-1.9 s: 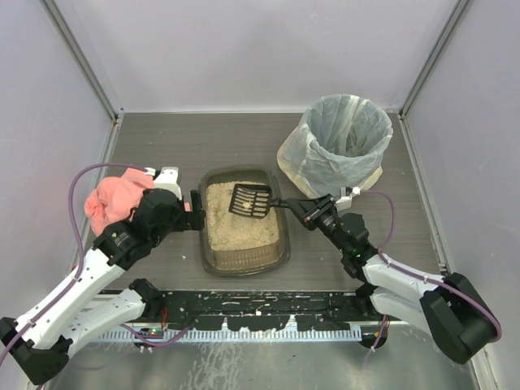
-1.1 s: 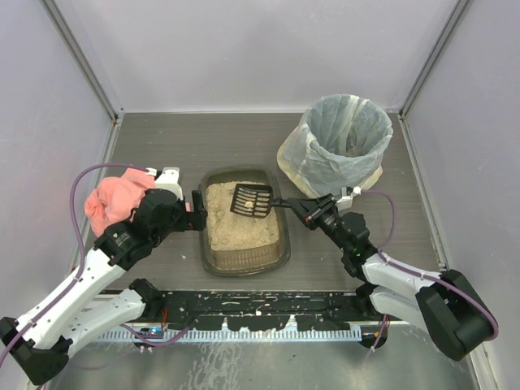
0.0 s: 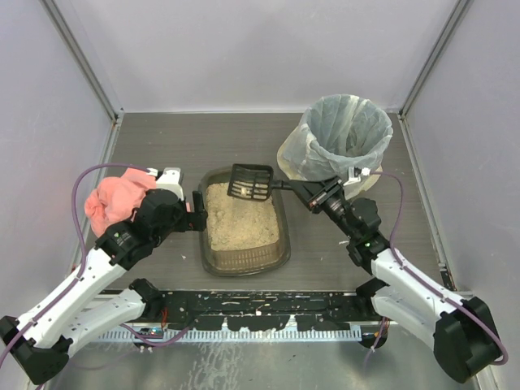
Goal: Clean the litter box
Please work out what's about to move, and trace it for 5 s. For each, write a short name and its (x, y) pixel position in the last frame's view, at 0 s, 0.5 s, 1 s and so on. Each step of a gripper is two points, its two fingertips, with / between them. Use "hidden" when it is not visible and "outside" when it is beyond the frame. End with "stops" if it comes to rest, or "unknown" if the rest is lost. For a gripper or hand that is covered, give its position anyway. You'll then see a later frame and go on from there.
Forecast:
black slotted litter scoop: (260, 184) (297, 127) (336, 122) (363, 121) (361, 128) (359, 132) (357, 136) (360, 126) (352, 128) (302, 151) (272, 173)
robot's left gripper: (175, 211)/(206, 212) (174, 211)/(205, 213) (174, 212)/(204, 214) (174, 212)/(205, 214) (175, 213)/(205, 214) (177, 214)/(207, 215) (179, 214)/(209, 216) (179, 214)/(210, 215) (179, 214)/(210, 215) (180, 215)/(210, 217) (185, 219)/(210, 220)
robot's right gripper: (291, 181)/(292, 183) (329, 132)/(330, 134) (382, 124)/(383, 127) (386, 122)/(389, 124) (377, 127)/(382, 128) (385, 126)/(391, 125) (348, 124)/(354, 122) (365, 123)/(371, 122) (369, 131)/(374, 132) (323, 154)/(327, 154) (273, 188)/(277, 187)

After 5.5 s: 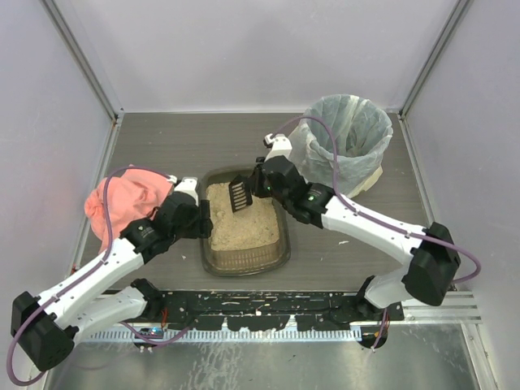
black slotted litter scoop: (245, 192) (238, 195) (234, 201) (229, 209) (234, 216) (242, 216) (252, 209) stops
robot's left gripper: (193, 223)/(211, 224) (197, 225)/(212, 226) (200, 226)/(211, 227) (201, 228)/(211, 229) (197, 227)/(213, 229) (188, 217)/(214, 219) (176, 210)/(206, 212) stops
robot's right gripper: (251, 179)/(256, 179) (243, 182)/(247, 181) (234, 189)/(239, 188) (234, 201)/(238, 201) (244, 211)/(247, 212) (257, 214)/(260, 215) (275, 205)/(277, 206) (281, 204)/(281, 206) (279, 204)/(280, 207) (277, 202)/(277, 204) (282, 204)/(283, 206)

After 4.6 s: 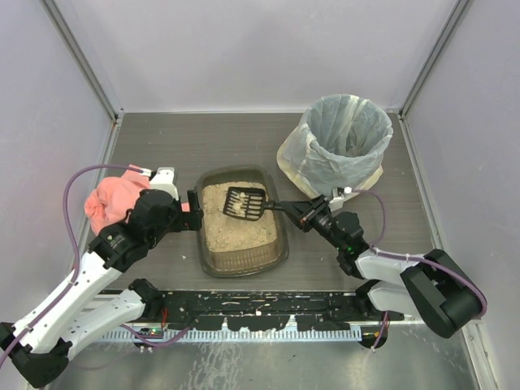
black slotted litter scoop: (253, 204) (252, 205) (253, 206) (254, 206) (255, 208) (278, 177) (303, 146) (335, 117) (378, 124) (351, 132) (345, 128)
robot's left gripper: (170, 210)/(202, 211) (172, 211)/(203, 212) (174, 211)/(205, 212) (175, 211)/(206, 212) (175, 211)/(206, 212) (176, 212)/(206, 213) (176, 212)/(207, 213) (175, 212)/(206, 213) (179, 214)/(209, 215) stops
robot's right gripper: (281, 202)/(281, 205) (280, 203)/(280, 205) (282, 203)/(283, 205) (284, 204)/(285, 206) (283, 205)/(283, 207) (287, 200)/(288, 201) (311, 164)/(312, 166) (364, 127)/(365, 131) (396, 132)/(400, 135) (356, 132)/(362, 131) (367, 121)/(373, 120)

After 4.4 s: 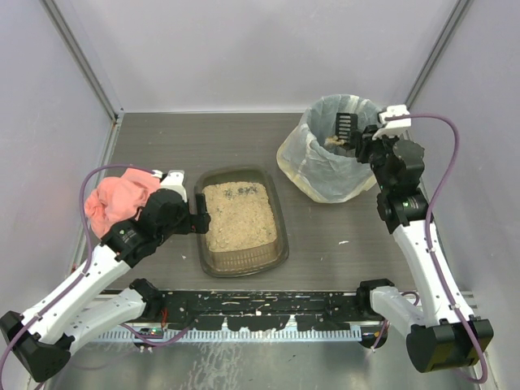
black slotted litter scoop: (352, 132) (346, 128) (340, 124) (324, 130) (299, 153) (274, 175) (256, 188) (247, 186) (236, 189) (235, 191) (237, 194)
robot's left gripper: (179, 215)/(209, 217) (179, 217)/(209, 218) (189, 213)/(211, 213) (199, 212)/(208, 212) (210, 203)/(215, 204) (209, 204)/(221, 205) (208, 216)/(215, 217) stops
robot's right gripper: (358, 131)/(364, 131) (362, 124)/(368, 122) (381, 112)/(387, 112) (339, 135)/(343, 135) (278, 181)/(283, 180) (269, 182)/(274, 182) (261, 178)/(266, 178) (253, 173)/(258, 173) (235, 172)/(240, 172) (232, 180)/(237, 179) (244, 189)/(247, 189)

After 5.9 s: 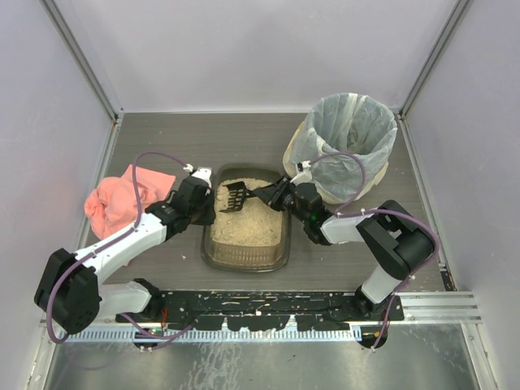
black slotted litter scoop: (240, 196) (246, 202) (252, 208) (263, 209) (265, 204) (266, 200) (265, 201) (262, 203) (260, 205) (261, 204) (261, 197)
robot's left gripper: (208, 215)/(214, 215) (199, 211)/(221, 213) (190, 205)/(216, 207) (181, 207)/(209, 210) (176, 208)/(205, 211) (174, 208)/(204, 210) (174, 208)/(204, 210) (175, 208)/(204, 209) (176, 209)/(205, 210) stops
robot's right gripper: (254, 191)/(257, 193) (262, 199)/(265, 200) (272, 203)/(274, 204) (288, 209)/(290, 211) (289, 206)/(290, 208) (293, 200)/(293, 202) (295, 200)/(295, 201) (291, 202)/(291, 204) stops

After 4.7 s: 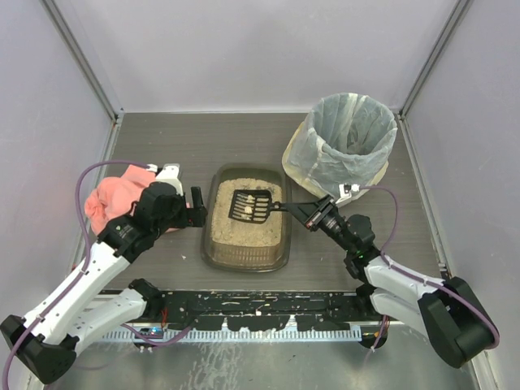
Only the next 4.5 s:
black slotted litter scoop: (258, 206) (262, 189) (314, 124) (348, 126) (368, 126) (366, 119) (339, 124) (286, 157) (259, 199) (255, 210)
robot's left gripper: (177, 210)/(206, 211) (179, 211)/(207, 211) (178, 211)/(207, 211) (180, 211)/(209, 212) (182, 212)/(210, 213) (182, 214)/(210, 215) (182, 214)/(211, 215) (182, 215)/(211, 216) (185, 221)/(212, 221) (195, 230)/(215, 230)
robot's right gripper: (287, 203)/(288, 205) (293, 188)/(294, 189) (342, 132)/(343, 134) (385, 116)/(390, 118) (362, 127)/(367, 128) (366, 120)/(372, 120) (355, 132)/(360, 131) (302, 158)/(305, 155) (260, 193)/(264, 190) (253, 203)/(257, 201)

